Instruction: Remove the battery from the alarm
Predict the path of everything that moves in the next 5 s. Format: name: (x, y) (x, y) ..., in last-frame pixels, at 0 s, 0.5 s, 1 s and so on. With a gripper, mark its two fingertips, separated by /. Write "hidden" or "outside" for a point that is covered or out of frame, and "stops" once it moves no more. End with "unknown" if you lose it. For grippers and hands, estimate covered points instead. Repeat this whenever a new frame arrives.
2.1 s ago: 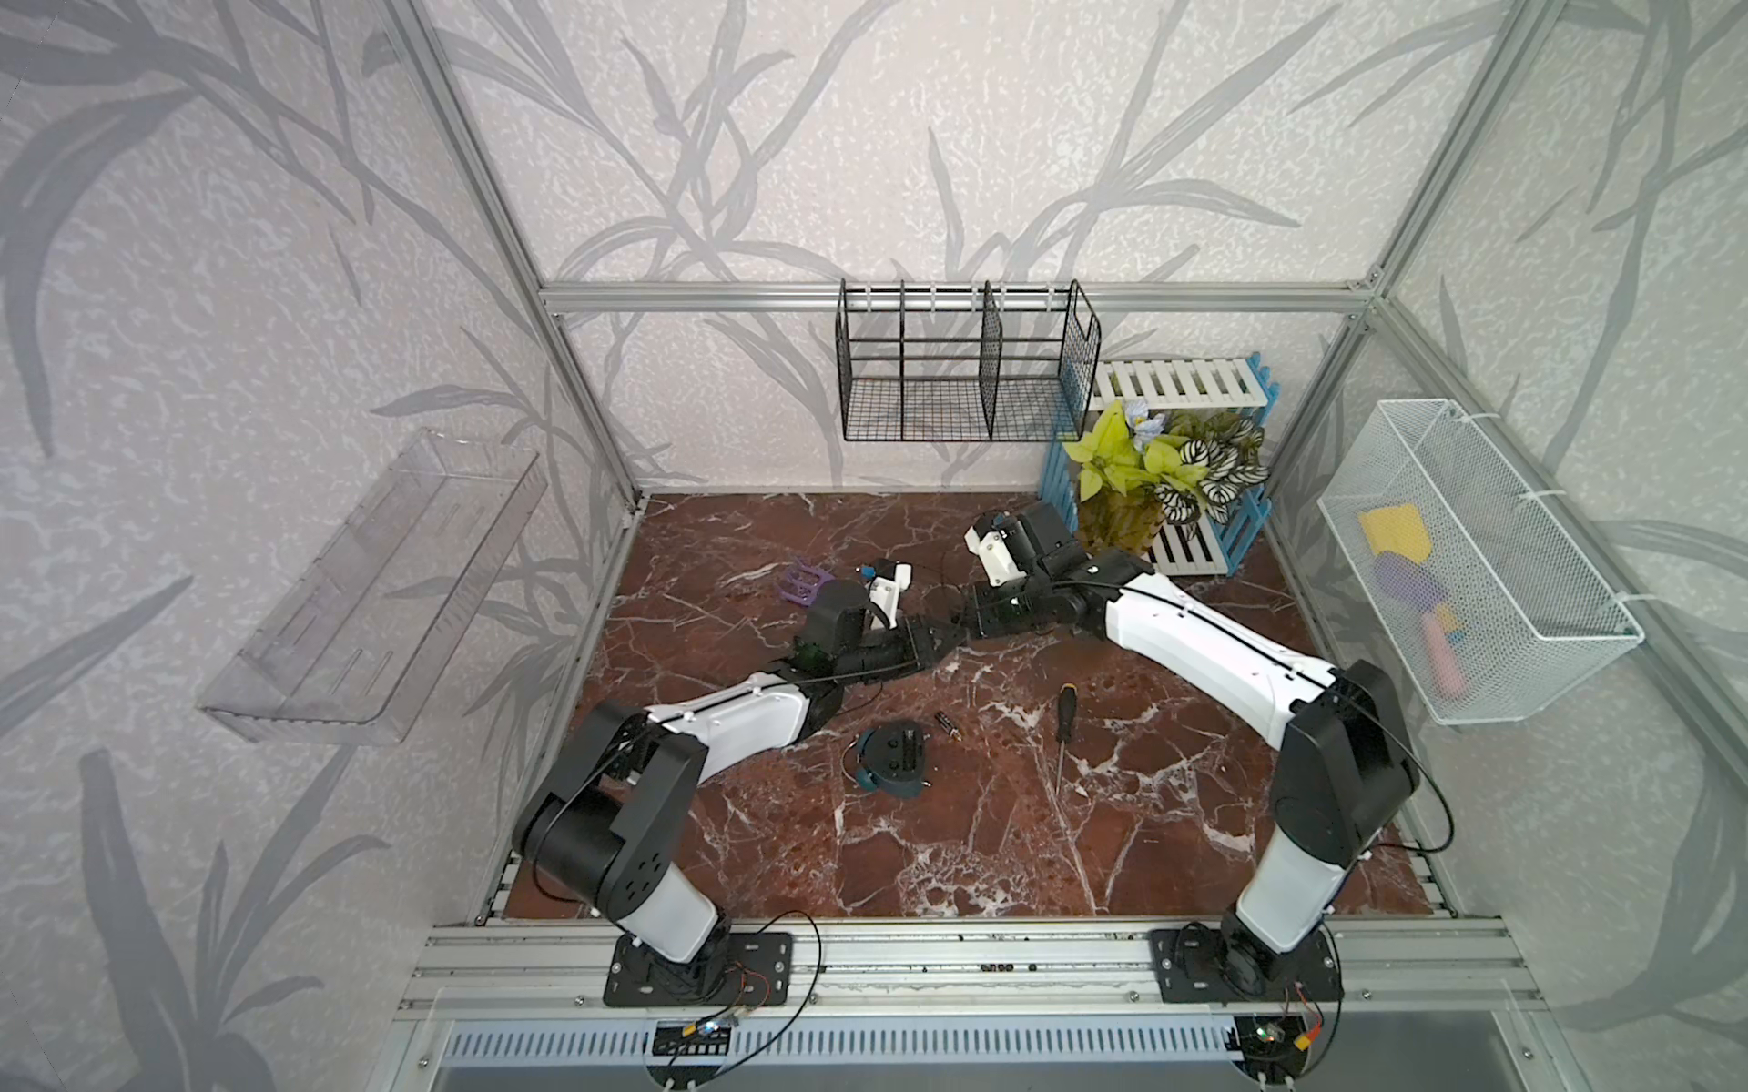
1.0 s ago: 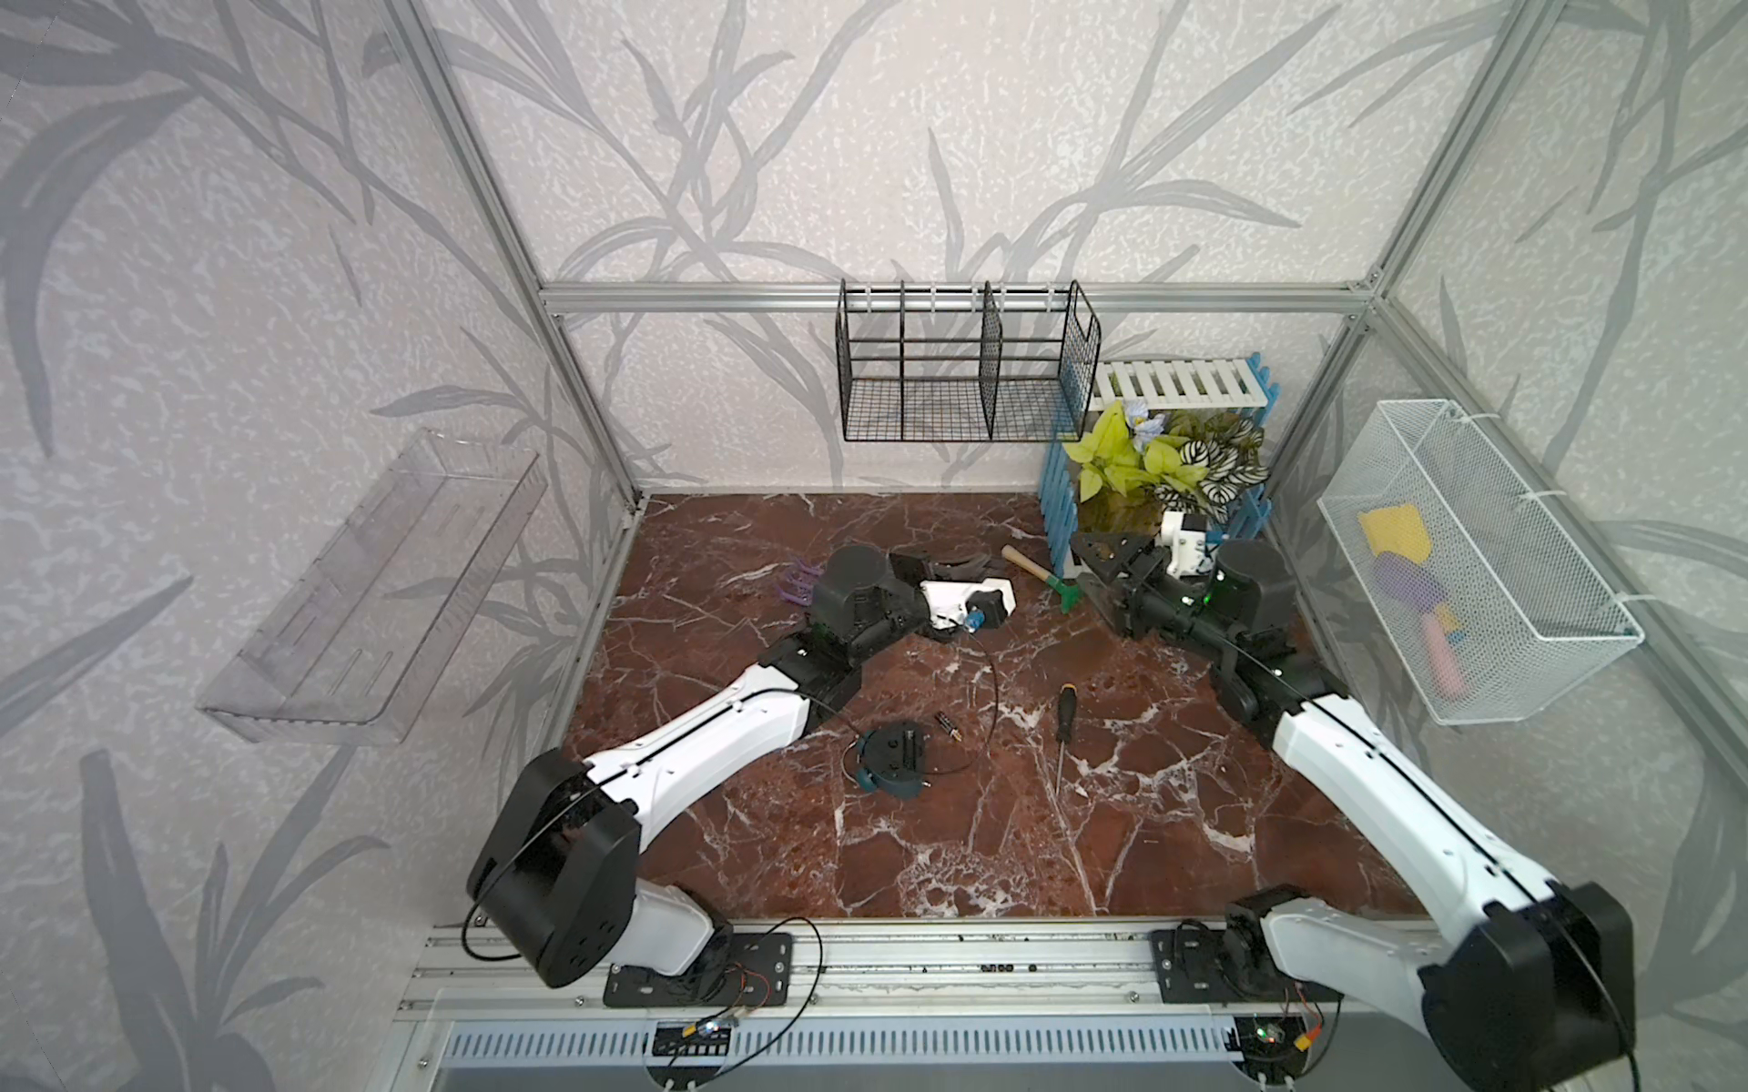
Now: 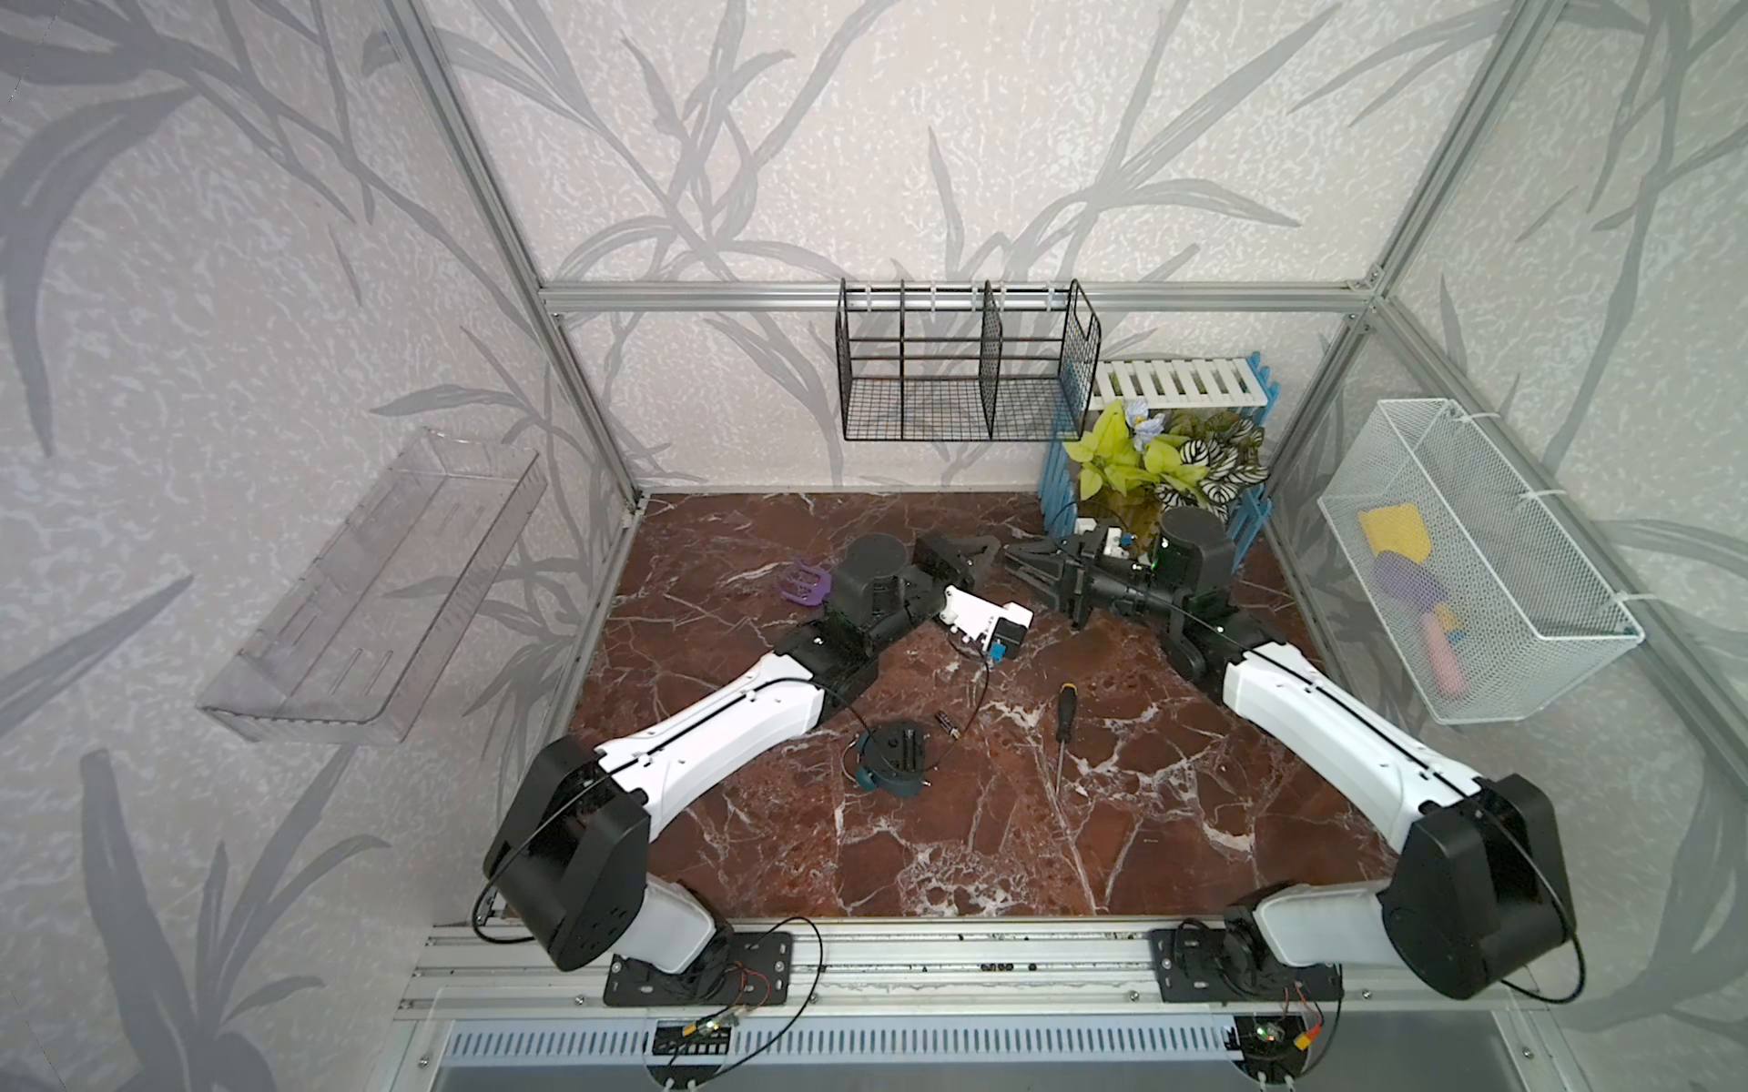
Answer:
dark grey round clock cover: (989, 554) (986, 561) (935, 551) (968, 562) (1002, 558) (1013, 570) (1013, 599) (1013, 610) (990, 640) (924, 745) (897, 745)
left gripper: (986, 546)/(980, 560) (981, 555)/(976, 569) (922, 554)/(911, 544) (965, 572)/(955, 558) (999, 563)/(990, 549) (1007, 571)/(1002, 555) (1012, 596)/(1009, 582) (1009, 603)/(1006, 585) (941, 582)/(936, 561) (850, 729)/(839, 707) (860, 735)/(849, 711)
right gripper: (1002, 565)/(1005, 546) (1009, 561)/(1010, 544) (1014, 559)/(1016, 541) (1008, 556)/(1016, 542) (1024, 563)/(1030, 549) (1035, 587)/(1042, 573) (1020, 621)/(1026, 607) (1016, 628)/(1019, 614) (995, 654)/(1000, 643) (927, 756)/(927, 740) (906, 754)/(906, 738)

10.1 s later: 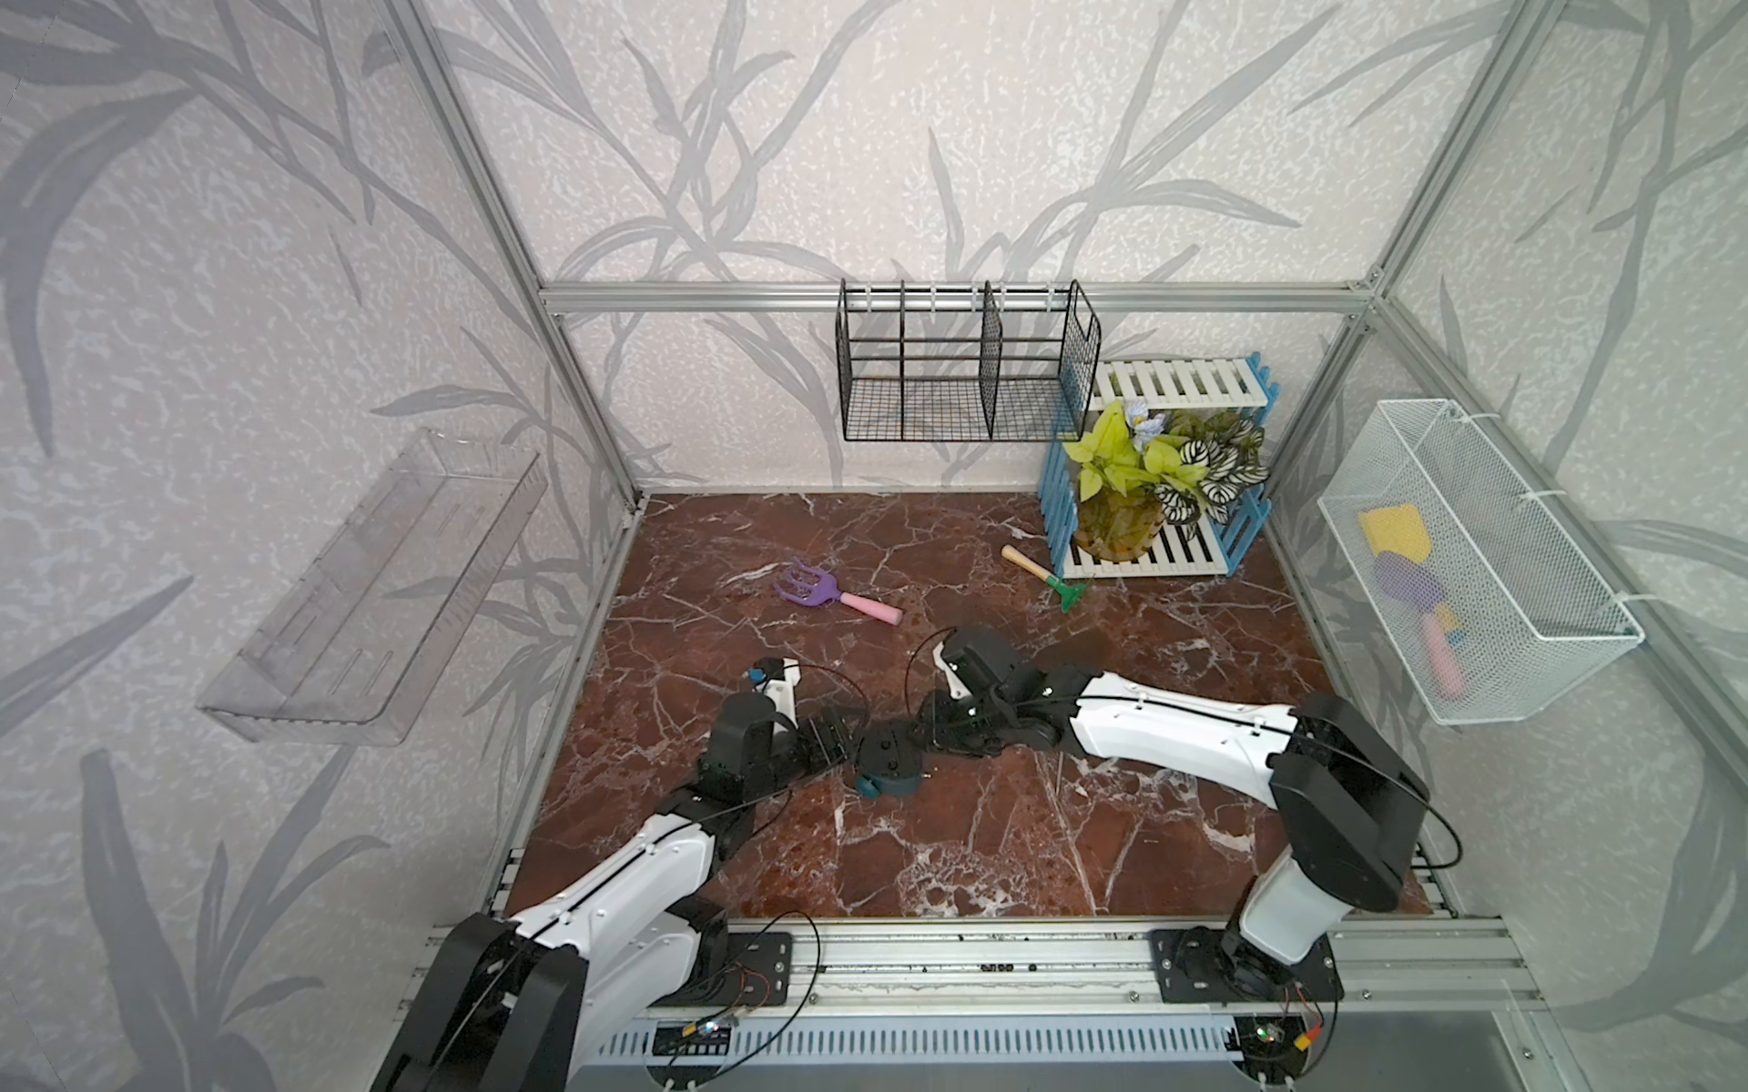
left gripper: (863, 737)/(855, 713) (863, 737)/(855, 713) (863, 737)/(855, 713) (863, 737)/(855, 713) (862, 738)/(854, 713) (855, 745)/(847, 721) (836, 763)/(828, 741) (845, 775)/(836, 754) (854, 772)/(846, 753) (851, 740)/(840, 724) (864, 718)/(850, 711)
right gripper: (904, 740)/(901, 723) (912, 737)/(909, 721) (912, 737)/(909, 721) (913, 737)/(910, 721) (915, 737)/(912, 721) (918, 728)/(916, 712) (930, 696)/(930, 682) (945, 691)/(948, 677) (945, 694)/(947, 681) (890, 712)/(890, 701) (921, 712)/(921, 701)

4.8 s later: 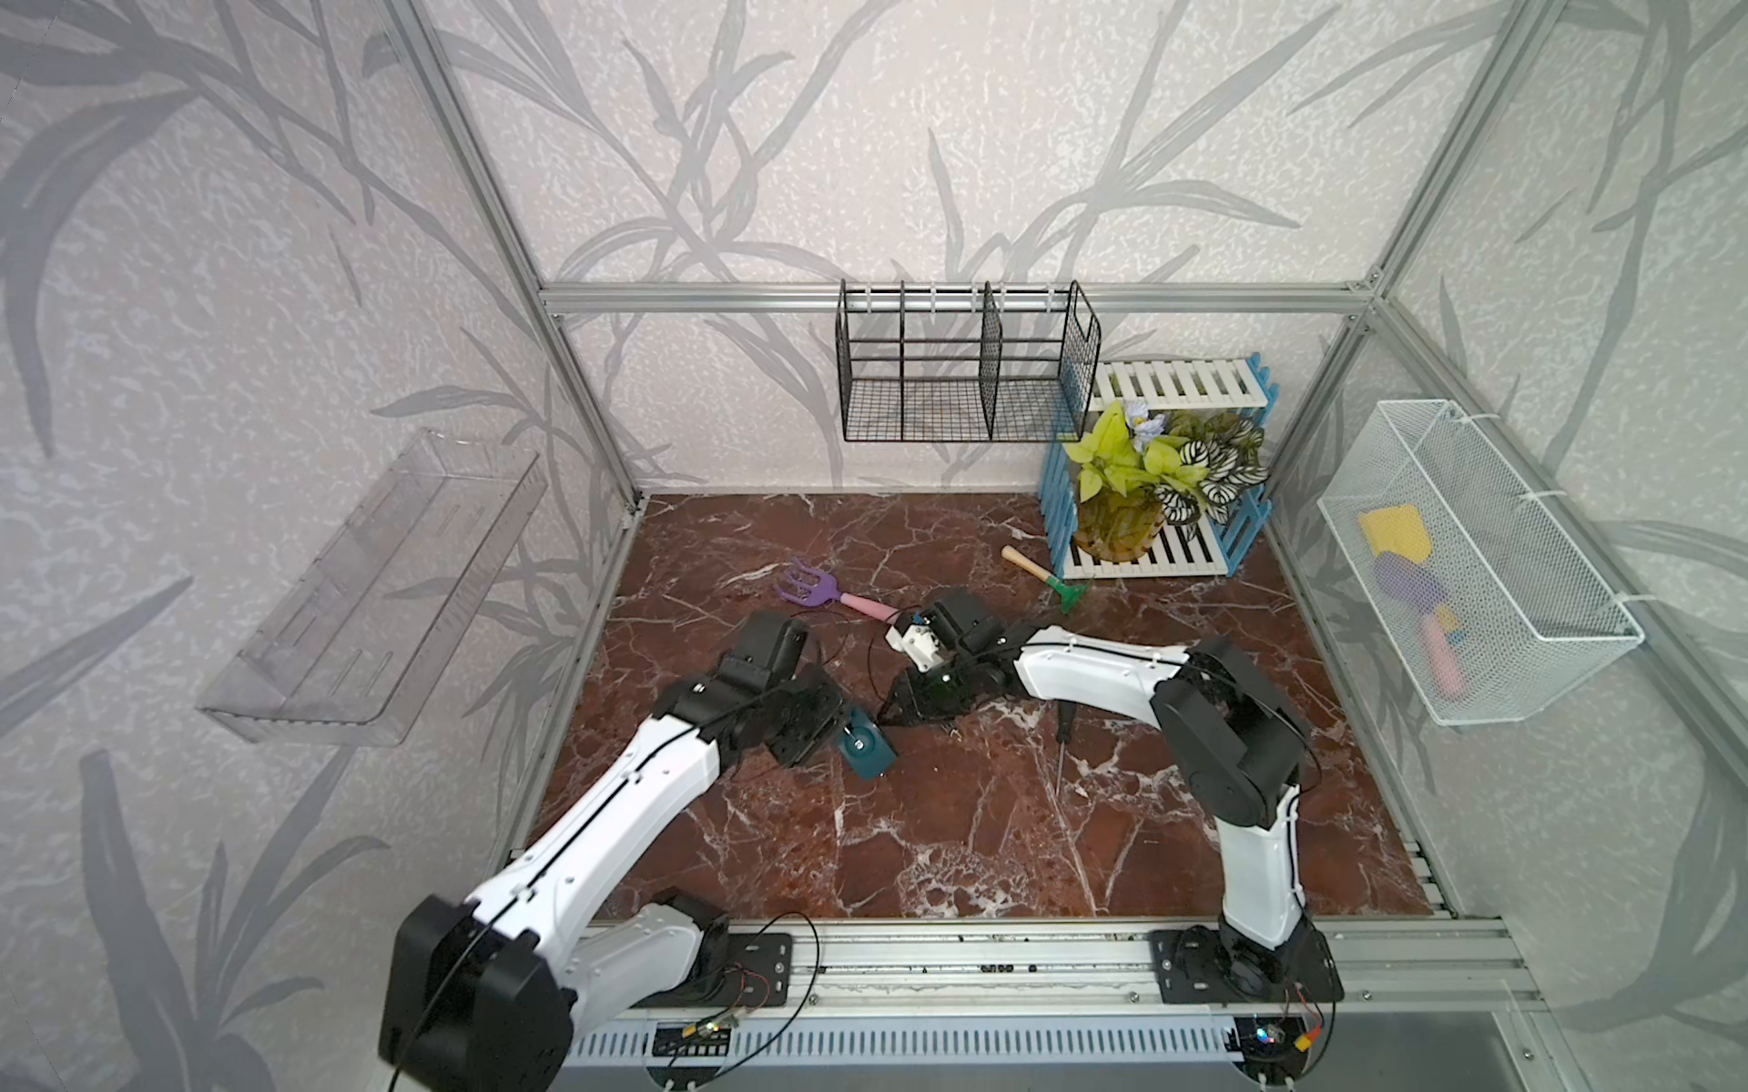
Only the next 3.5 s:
teal alarm clock: (860, 743) (880, 723) (882, 702) (884, 698) (885, 699) (894, 724) (899, 737) (899, 737)
left gripper: (852, 732)/(841, 718) (879, 704)/(862, 701) (914, 685)/(891, 678) (939, 654)/(915, 650) (907, 650)/(892, 638) (904, 686)/(893, 668) (844, 688)/(831, 661) (776, 699)/(762, 672)
right gripper: (877, 723)/(877, 713) (967, 697)/(967, 686) (1032, 664)/(1032, 651) (1061, 661)/(1061, 648) (1071, 673)/(1071, 660) (1105, 672)/(1105, 651) (1139, 680)/(1142, 654) (1147, 688)/(1153, 661)

